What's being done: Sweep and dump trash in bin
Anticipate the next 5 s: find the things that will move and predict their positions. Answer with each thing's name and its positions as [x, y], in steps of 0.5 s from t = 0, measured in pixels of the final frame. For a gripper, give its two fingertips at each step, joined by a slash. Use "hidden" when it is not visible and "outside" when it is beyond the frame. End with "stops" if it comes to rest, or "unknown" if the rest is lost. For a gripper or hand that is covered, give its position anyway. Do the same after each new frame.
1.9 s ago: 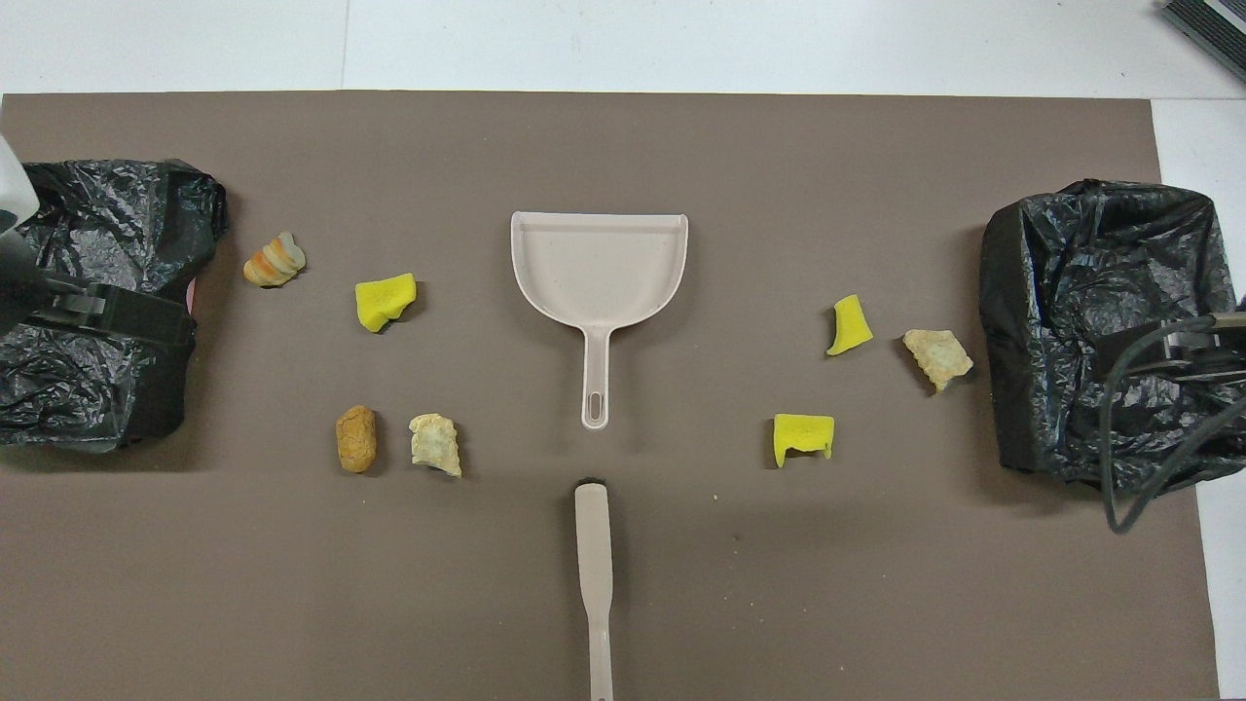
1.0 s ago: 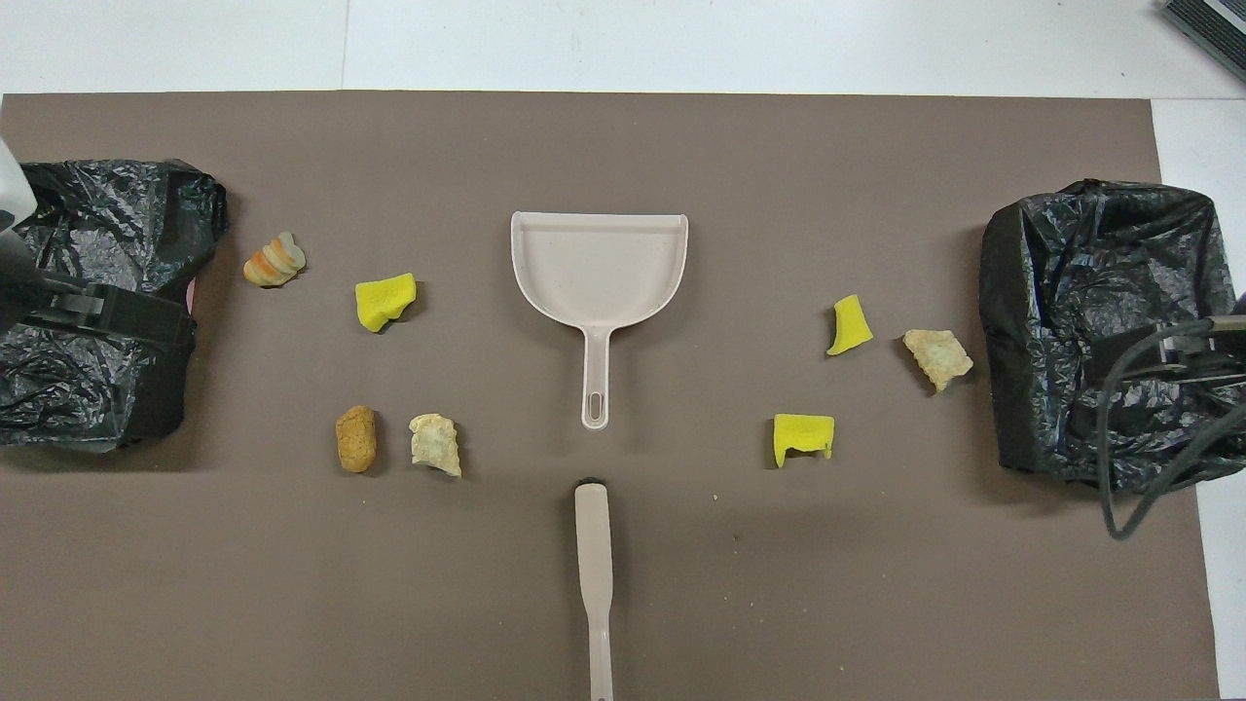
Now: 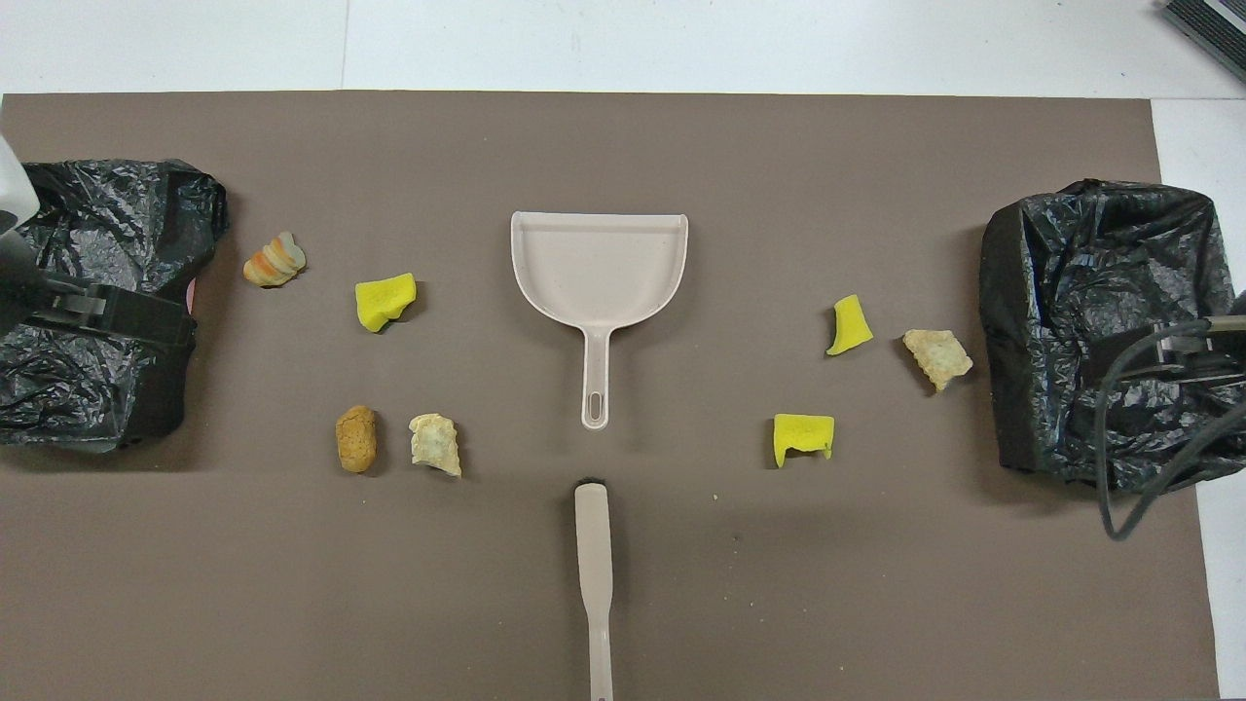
robot's left gripper: [176, 329]/[62, 311] [176, 329]/[62, 311] [200, 333]/[87, 312] [309, 379]/[201, 356] [471, 452]/[373, 432] [565, 537]/[477, 518] [615, 621]/[536, 603] [631, 660]/[555, 646] [631, 676]/[561, 664] stops
robot's right gripper: [1206, 372]/[1092, 372] [1205, 372]/[1092, 372] [1207, 372]/[1093, 372] [1208, 373]/[1094, 372] [1211, 377]/[1097, 376] [1220, 389]/[1105, 388] [1186, 377]/[1074, 379] [1091, 338]/[991, 345] [951, 322]/[862, 331] [802, 314]/[722, 326] [707, 327]/[631, 339]

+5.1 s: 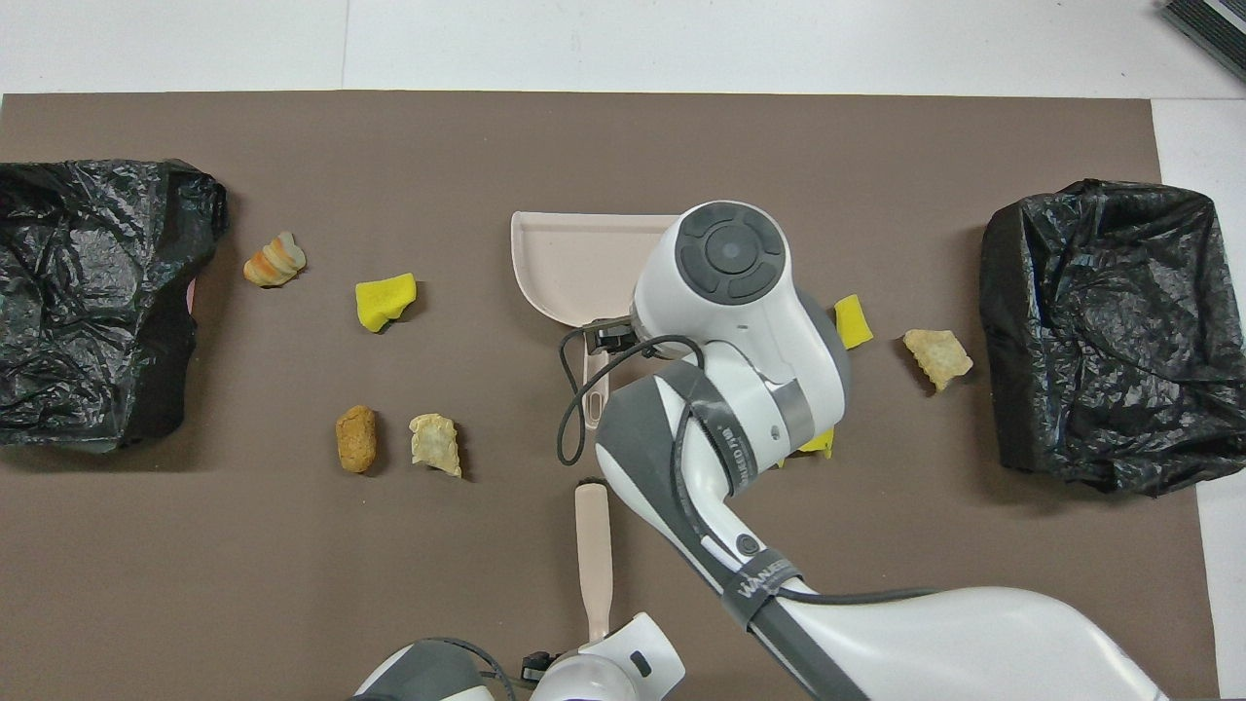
beige dustpan: [598, 288] [598, 288] [594, 288] [589, 287] [613, 300] [669, 338] [666, 378] [671, 406] [680, 417] [673, 417] [657, 418]
beige hand brush: [596, 588] [598, 584] [585, 563] [535, 521] [443, 475] [306, 432] [290, 472] [317, 505] [413, 498] [516, 492] [581, 486]
brown nugget: [356, 438] [356, 438] [356, 438] [356, 438] [356, 438] [356, 438] [356, 438] [356, 438] [431, 425] [530, 409] [608, 400]
pale croissant piece: [434, 444] [434, 444] [434, 444] [434, 444] [434, 444] [434, 444] [434, 444] [434, 444] [473, 447] [557, 453] [635, 459]
robot's left gripper: [622, 672]/[571, 663] [607, 666]/[586, 662] [606, 644]/[585, 641] [522, 565]/[499, 566] [389, 498]/[366, 502] [305, 499]/[281, 504] [310, 549]/[287, 556] [367, 556]/[346, 563] [456, 538]/[436, 544] [558, 545]/[538, 551] [617, 541]/[596, 545]
robot's right gripper: [682, 336]/[608, 347] [637, 357]/[571, 366] [616, 361]/[591, 364] [628, 356]/[604, 363] [718, 347]/[696, 361] [764, 392]/[749, 413] [761, 410]/[753, 435] [772, 412]/[767, 437] [776, 411]/[774, 436] [763, 407]/[762, 432] [749, 408]/[749, 432]

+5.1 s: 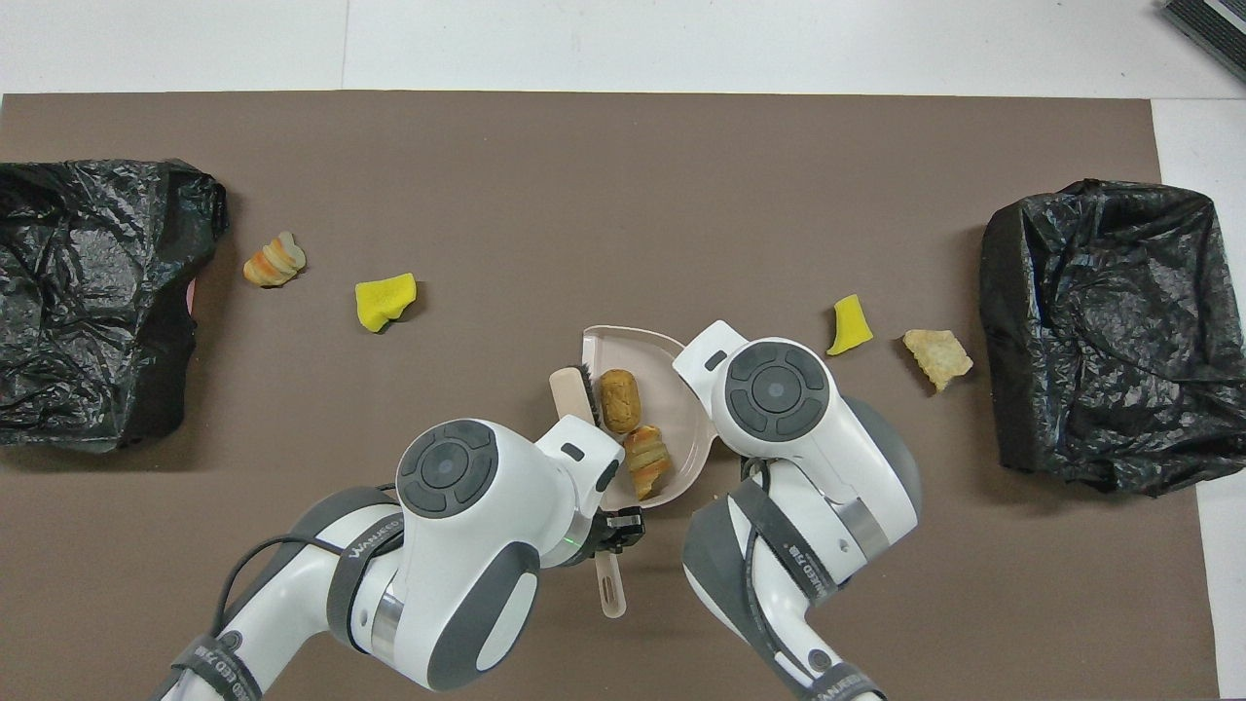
beige dustpan: [654, 419] [654, 419] [654, 419] [654, 419] [654, 419] [654, 419] [654, 419] [653, 419] [648, 421] [657, 410] [676, 385]
beige hand brush: [590, 485] [486, 397] [423, 354] [238, 269] [226, 290] [271, 309] [426, 356] [501, 392] [591, 439] [587, 464] [553, 500]
orange-striped bread piece: [274, 259] [274, 259] [274, 259] [274, 259] [273, 257] [310, 267] [459, 307] [502, 327] hidden hidden [635, 339]
thick yellow sponge piece: [386, 300] [386, 300] [386, 300] [386, 300] [386, 300] [403, 309] [478, 347] [548, 373] [631, 403] [648, 396] [665, 370]
brown nugget: [619, 399] [627, 397] [627, 397] [627, 397] [627, 397] [627, 397] [627, 397] [635, 400] [668, 410] [686, 402] [707, 379]
pale croissant piece: [646, 460] [646, 461] [646, 461] [646, 461] [646, 461] [646, 461] [646, 461] [646, 463] [648, 466] [656, 456] [670, 436]
robot's left gripper: [618, 535]/[597, 539] [513, 455]/[492, 460] [357, 360]/[335, 365] [237, 328]/[215, 331] [233, 350]/[211, 353] [321, 378]/[301, 378] [453, 426]/[433, 426] [589, 488]/[569, 489] [619, 506]/[598, 507] [590, 509]/[567, 512] [556, 561]/[533, 565]
robot's right gripper: [749, 408]/[749, 432] [749, 408]/[749, 432] [749, 408]/[749, 432] [749, 408]/[749, 432] [749, 408]/[749, 432] [749, 408]/[749, 432] [749, 408]/[749, 432] [745, 411]/[744, 435] [745, 411]/[744, 435] [745, 409]/[744, 433] [783, 377]/[781, 403]

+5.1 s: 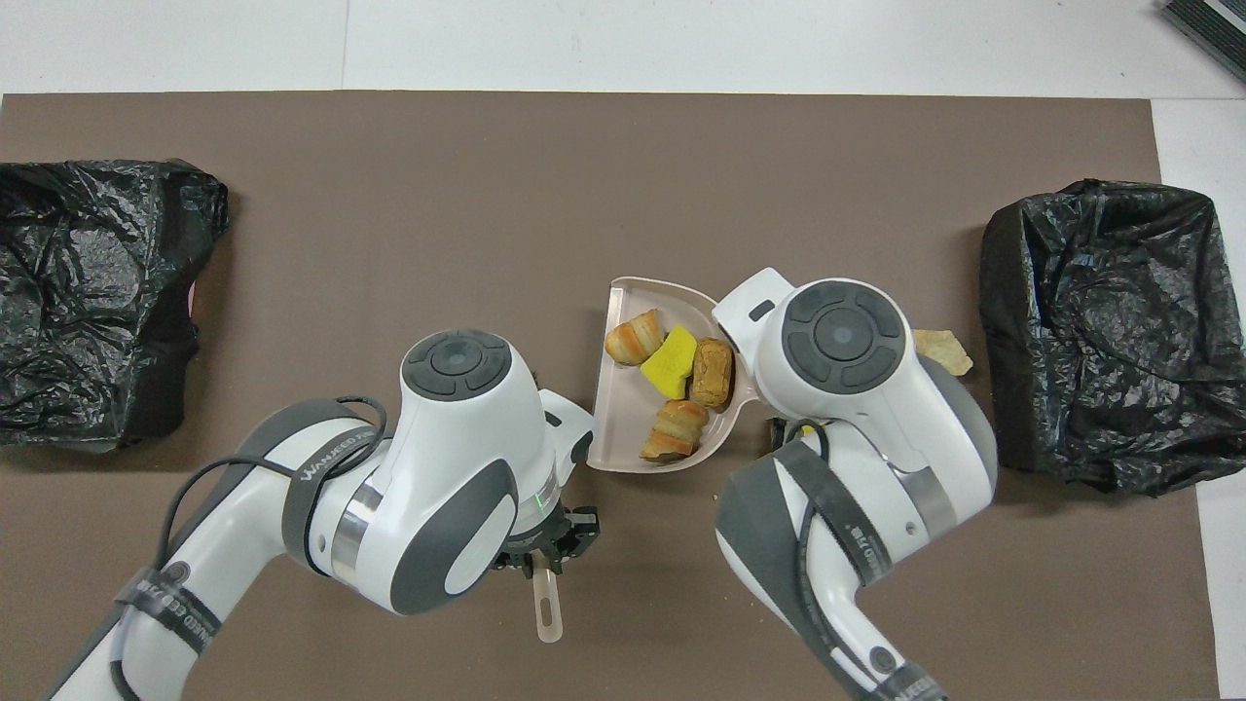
beige dustpan: [681, 378] [792, 342] [961, 337] [1132, 325] [1215, 317] [1244, 320] [1244, 318] [1205, 285] [1130, 271] [1013, 265] [772, 274]
beige hand brush: [543, 510] [550, 571] [566, 594] [574, 599] stops
orange-striped bread piece: [635, 339] [736, 300] [895, 294] [1062, 284] [1100, 285] [1091, 296] [1092, 296] [1092, 296] hidden hidden hidden
thick yellow sponge piece: [670, 362] [778, 323] [940, 319] [1112, 308] [1153, 301] [1144, 308] [1145, 310] hidden hidden [1172, 302] hidden
brown nugget: [713, 372] [825, 335] [993, 330] [1168, 320] [1169, 340] [1089, 377] [1077, 380] [1077, 380] [1077, 380] [1077, 380] hidden
pale croissant piece: [674, 430] [782, 399] [946, 396] [1113, 387] [1124, 403] [1091, 427] [1094, 425] [1094, 425] [1094, 425] [1094, 425] hidden
robot's left gripper: [548, 573]/[525, 577] [580, 630]/[558, 634] [595, 666]/[573, 669] [596, 677]/[574, 681] [609, 668]/[571, 674] [621, 578]/[550, 586] [564, 469]/[485, 464] [447, 351]/[359, 343] [296, 312]/[187, 304] [176, 323]/[55, 313] [142, 331]/[23, 318]
robot's right gripper: [811, 364]/[809, 391] [944, 323]/[944, 352] [1135, 318]/[1137, 348] outside outside outside outside outside [1206, 333]/[1185, 356] [1004, 348]/[977, 360] [793, 359]/[766, 363]

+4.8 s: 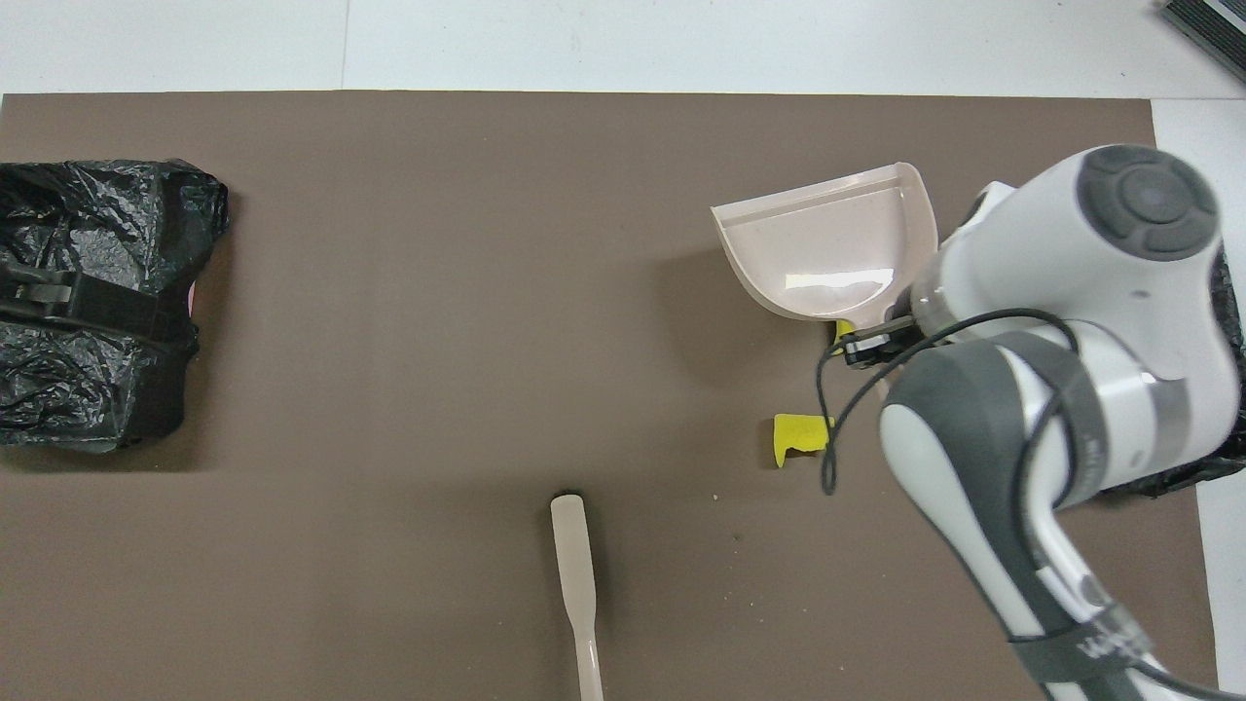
beige dustpan: [837, 259] [685, 294] [600, 303] [586, 300] stops
robot's left gripper: [151, 327]/[33, 316] [140, 334]/[21, 321] [126, 337]/[6, 326] [125, 337]/[5, 326] [125, 338]/[5, 327] [100, 337]/outside [88, 330]/outside [177, 299]/[63, 283] [399, 285]/[302, 266] [550, 306]/[463, 294] [597, 336]/[521, 325]
robot's right gripper: [885, 350]/[857, 356] [704, 379]/[678, 381] [609, 379]/[584, 380] [601, 368]/[564, 367] [629, 379]/[554, 379] [629, 480]/[549, 486] [650, 592]/[571, 599] [639, 640]/[563, 645] [619, 654]/[559, 658] [611, 674]/[559, 677] [622, 688]/[571, 692]

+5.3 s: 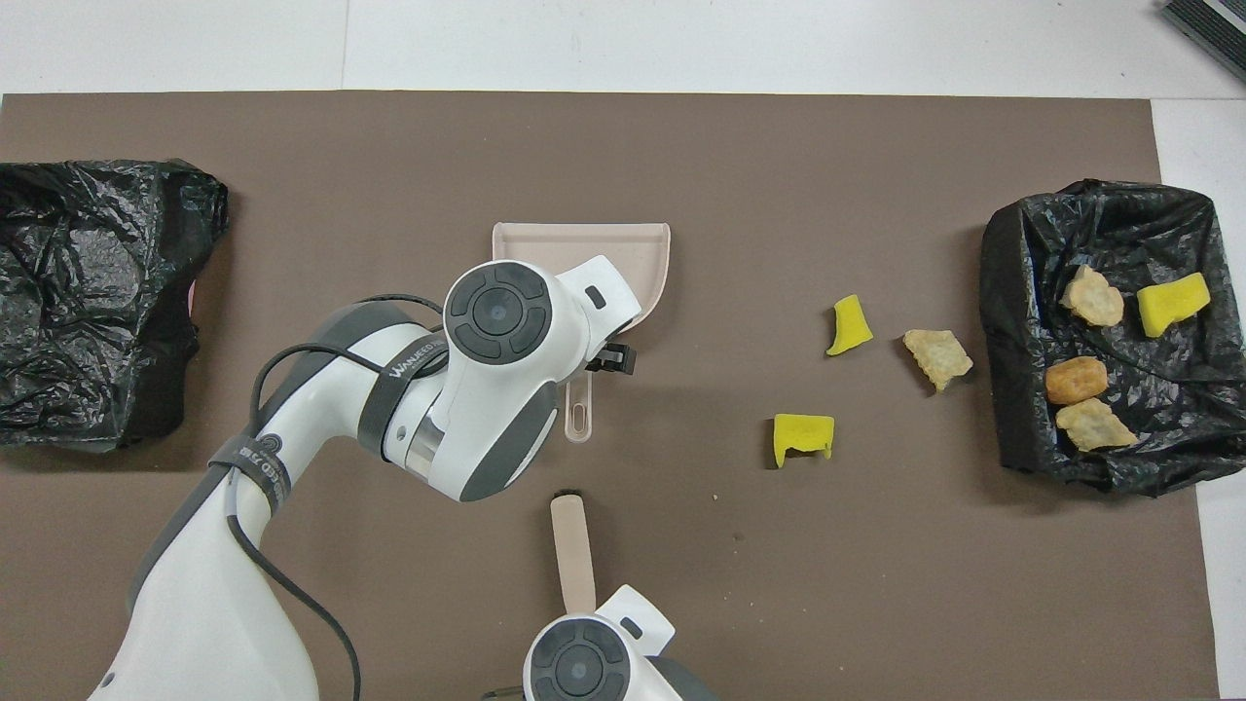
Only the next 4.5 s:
beige dustpan: [580, 298] [580, 298] [580, 298] [573, 292] [533, 309] [513, 336] [556, 385] [546, 392] stops
beige hand brush: [576, 594] [592, 598] [669, 558] [783, 471] [903, 405] [993, 359] [965, 379] [892, 388] [808, 407] [734, 438]
tapered yellow sponge piece: [849, 325] [849, 325] [849, 325] [849, 325] [849, 325] [849, 325] [843, 323] [811, 315] [748, 314] [681, 323]
pale flat bread piece: [936, 356] [936, 356] [936, 356] [936, 356] [936, 356] [936, 356] [919, 356] [844, 357] [762, 376] [687, 405]
robot's left gripper: [608, 359]/[536, 346] [603, 370]/[542, 359] [591, 373]/[553, 366] [567, 363]/[544, 357] [446, 352]/[426, 336] [431, 383]/[420, 360] [478, 424]/[471, 400] [463, 430]/[457, 406] [458, 432]/[452, 408] [452, 430]/[446, 406]
robot's right gripper: [617, 687]/[576, 690] [609, 688]/[588, 688] [686, 650]/[663, 649] [793, 558]/[769, 556] [945, 451]/[921, 450] [1028, 426]/[1004, 428] [1002, 441]/[980, 445] [910, 450]/[890, 453] [832, 471]/[812, 475] [743, 518]/[723, 522]

